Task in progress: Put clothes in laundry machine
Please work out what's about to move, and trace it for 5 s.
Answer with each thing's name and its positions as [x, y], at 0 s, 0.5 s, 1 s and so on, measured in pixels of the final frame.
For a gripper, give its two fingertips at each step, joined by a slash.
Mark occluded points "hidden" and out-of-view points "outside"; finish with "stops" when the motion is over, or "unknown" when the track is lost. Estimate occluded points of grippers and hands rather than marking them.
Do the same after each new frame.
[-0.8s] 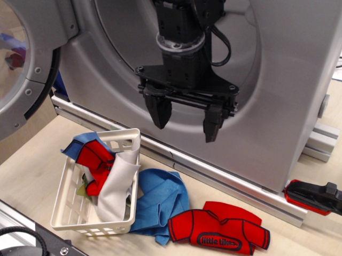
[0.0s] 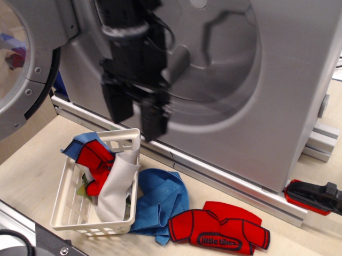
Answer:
red cloth with black trim: [98, 166] [98, 166] [98, 166] [99, 167] [100, 168] [103, 164] [114, 137] [147, 118] [184, 91] [199, 76] [201, 75]
small blue cloth: [85, 148] [85, 148] [85, 148] [86, 151] [87, 156] [88, 153] [96, 121] [118, 105] [151, 87] [173, 72] [179, 69]
black robot gripper: [120, 122]/[151, 140] [102, 128]/[123, 145] [83, 133]/[95, 149] [80, 144]/[87, 157] [87, 159]/[92, 168] [93, 162]/[96, 168] [100, 129]/[103, 135] [123, 115]/[128, 118] [157, 94]/[162, 95] [178, 77]/[185, 78] [176, 73]/[190, 77]

